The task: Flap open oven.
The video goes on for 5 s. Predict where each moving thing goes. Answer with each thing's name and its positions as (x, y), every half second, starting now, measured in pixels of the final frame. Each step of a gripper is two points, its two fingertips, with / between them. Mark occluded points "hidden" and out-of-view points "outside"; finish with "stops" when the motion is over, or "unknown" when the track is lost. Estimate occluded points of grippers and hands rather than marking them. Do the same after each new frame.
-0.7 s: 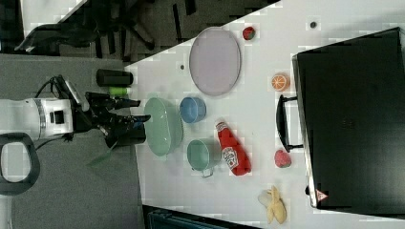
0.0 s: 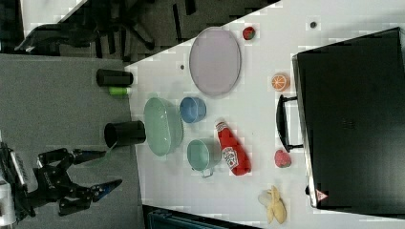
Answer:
blue oven door with black handle: (300, 122) (300, 122) (300, 122) (300, 122) (300, 122) (300, 122) (300, 122) (298, 122) (295, 122) (292, 122) (287, 121)
black two-finger gripper: (106, 153)/(122, 181) (141, 149)/(152, 167) (176, 145)/(182, 154) (212, 140)/(216, 143) (249, 134)/(255, 135) (286, 128)/(292, 127) (291, 127)/(297, 125) (290, 125)/(296, 124) (286, 125)/(291, 123) (281, 124)/(285, 123) (272, 127)/(275, 126)

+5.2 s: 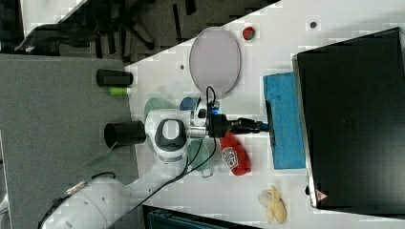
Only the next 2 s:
black two-finger gripper: (268, 128)/(271, 127) (271, 131)/(275, 131) (240, 126)/(243, 127) (194, 117)/(198, 121) (156, 110)/(160, 115)

